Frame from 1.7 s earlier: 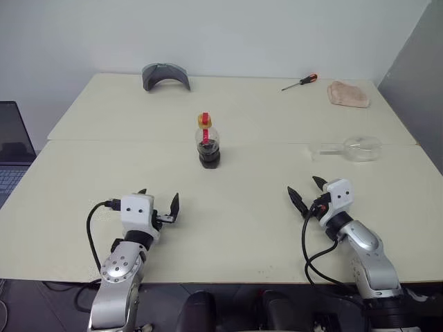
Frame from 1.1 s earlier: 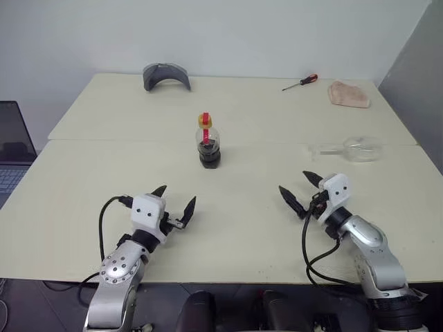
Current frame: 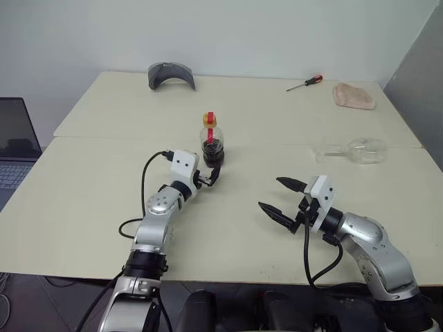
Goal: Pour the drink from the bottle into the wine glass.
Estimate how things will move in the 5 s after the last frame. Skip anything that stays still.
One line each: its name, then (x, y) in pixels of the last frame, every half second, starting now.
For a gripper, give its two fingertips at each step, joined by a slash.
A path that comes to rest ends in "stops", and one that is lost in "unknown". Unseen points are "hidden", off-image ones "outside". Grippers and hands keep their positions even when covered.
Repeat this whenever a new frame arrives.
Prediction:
clear plastic drink bottle: (210, 142) (211, 141) (212, 141) (213, 143) (228, 162) (249, 187) (259, 195) (265, 200) (267, 203) (269, 199) (271, 191)
yellow bottle cap with red tape: (207, 120) (209, 119) (210, 118) (213, 121) (231, 140) (256, 166) (268, 175) (276, 181) (278, 184) (280, 180) (281, 170)
left gripper: (196, 153)/(221, 164) (200, 146)/(225, 155) (205, 139)/(228, 146) (207, 139)/(228, 146) (225, 155)/(241, 164) (253, 181)/(264, 194) (265, 190)/(273, 204) (274, 196)/(279, 210) (276, 198)/(280, 213) (277, 195)/(283, 208) (276, 186)/(284, 199)
right gripper: (258, 202)/(276, 178) (257, 201)/(275, 178) (255, 201)/(274, 177) (255, 201)/(274, 176) (265, 205)/(283, 180) (275, 206)/(290, 181) (264, 189)/(275, 172) (260, 181)/(267, 168) (263, 188)/(267, 173) (265, 185)/(276, 166) (265, 174)/(290, 155)

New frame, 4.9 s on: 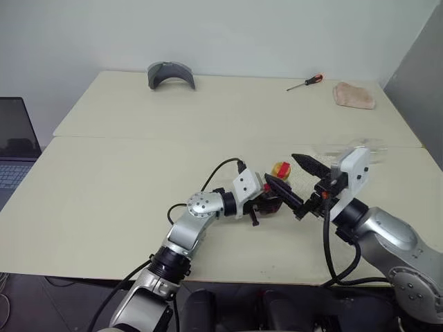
right gripper: (264, 174)/(291, 154) (266, 174)/(284, 158) (267, 175)/(276, 162) (268, 176)/(279, 161) (269, 171)/(289, 153) (280, 176)/(304, 156) (281, 178)/(304, 157) (282, 180)/(304, 158) (290, 193)/(310, 171) (276, 183)/(296, 162) (275, 176)/(291, 162)

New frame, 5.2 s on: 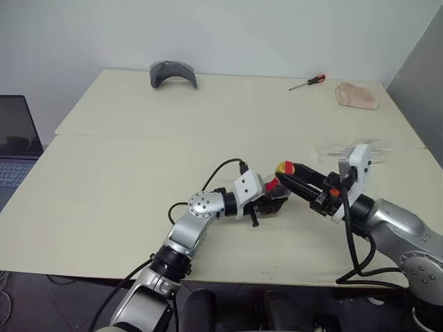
clear plastic drink bottle: (274, 192) (276, 194) (276, 194) (275, 194) (238, 168) (184, 142) (163, 139) stops
yellow bottle cap with red tape: (285, 170) (298, 149) (331, 189) (344, 213) hidden hidden hidden hidden hidden hidden hidden
left gripper: (279, 185)/(288, 198) (280, 187)/(288, 201) (280, 187)/(288, 201) (279, 187)/(287, 201) (236, 163)/(251, 172) (176, 138)/(196, 142) (154, 135)/(176, 137) (150, 145)/(180, 149) (153, 167)/(182, 175) (177, 176)/(202, 191) (205, 170)/(224, 192)
right gripper: (276, 173)/(289, 163) (287, 151)/(302, 145) (322, 189)/(336, 185) (333, 212)/(354, 207) (298, 210)/(320, 193) (248, 196)/(264, 170) (228, 193)/(242, 165) (232, 195)/(247, 168) (247, 192)/(265, 171) (268, 182)/(286, 170) (296, 170)/(304, 156)

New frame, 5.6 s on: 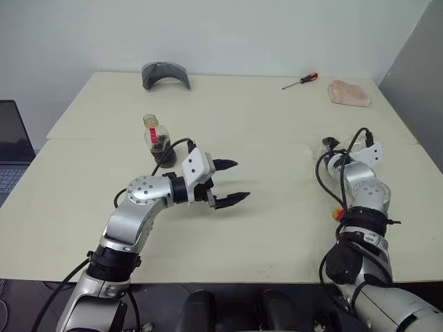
clear wine glass: (353, 151) (349, 149) (334, 125) (275, 129) (248, 137) (256, 140) (262, 143) (267, 145) (270, 147) (270, 147) (274, 147)
left gripper: (238, 163)/(251, 193) (237, 164)/(250, 193) (231, 163)/(245, 190) (212, 164)/(230, 188) (201, 159)/(221, 180) (202, 152)/(222, 173) (204, 149)/(224, 171) (205, 148)/(224, 171) (206, 144)/(226, 168) (191, 150)/(217, 171) (136, 155)/(168, 161)
right gripper: (330, 156)/(325, 139) (333, 150)/(330, 140) (315, 142)/(318, 135) (268, 148)/(275, 145) (245, 152)/(254, 151) (252, 155)/(260, 154) (252, 161)/(266, 157) (252, 169)/(271, 161) (255, 181)/(276, 168) (258, 200)/(277, 176) (248, 203)/(265, 174)

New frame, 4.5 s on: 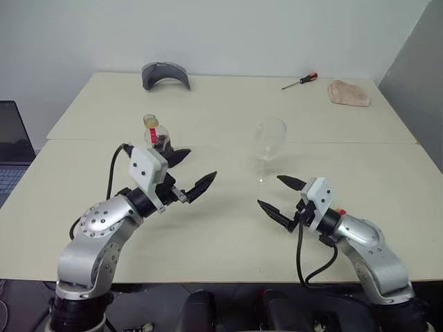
clear plastic drink bottle: (164, 140) (164, 140) (164, 140) (164, 140) (168, 138) (186, 123) (230, 108) (246, 103) (254, 100) (257, 98) (257, 93)
left gripper: (191, 150)/(217, 171) (136, 155)/(168, 161) (142, 152)/(173, 159) (149, 145)/(179, 152) (156, 136)/(186, 141) (177, 118)/(199, 123) (222, 104)/(238, 115) (240, 94)/(247, 110) (249, 87)/(248, 104) (255, 84)/(248, 101) (258, 81)/(249, 97)
right gripper: (258, 200)/(277, 176) (248, 203)/(265, 174) (244, 202)/(259, 171) (240, 202)/(255, 169) (240, 199)/(256, 167) (245, 189)/(265, 162) (260, 166)/(288, 146) (263, 156)/(294, 139) (264, 157)/(295, 141) (266, 160)/(296, 144) (266, 162)/(297, 146)

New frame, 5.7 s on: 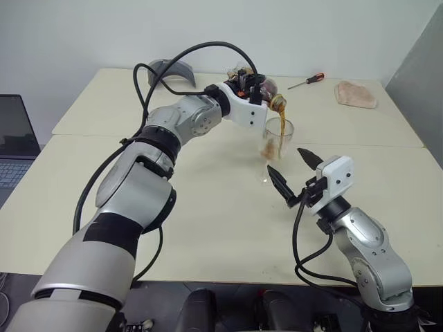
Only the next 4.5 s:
clear plastic drink bottle: (257, 87) (255, 85) (255, 85) (255, 86) (255, 87) (253, 89) (253, 89) (251, 84) (252, 93) (197, 124)
left gripper: (263, 76)/(250, 92) (262, 75)/(249, 91) (262, 75)/(248, 91) (262, 75)/(248, 91) (261, 77)/(247, 92) (260, 78)/(244, 93) (260, 78)/(245, 93) (256, 75)/(244, 91) (246, 82)/(253, 100) (188, 119)/(208, 124)
right gripper: (267, 165)/(298, 148) (273, 162)/(303, 146) (274, 159)/(306, 143) (270, 161)/(302, 144) (270, 162)/(301, 143) (270, 163)/(300, 144) (269, 163)/(300, 144) (269, 163)/(300, 145) (264, 167)/(293, 147) (242, 184)/(264, 156)

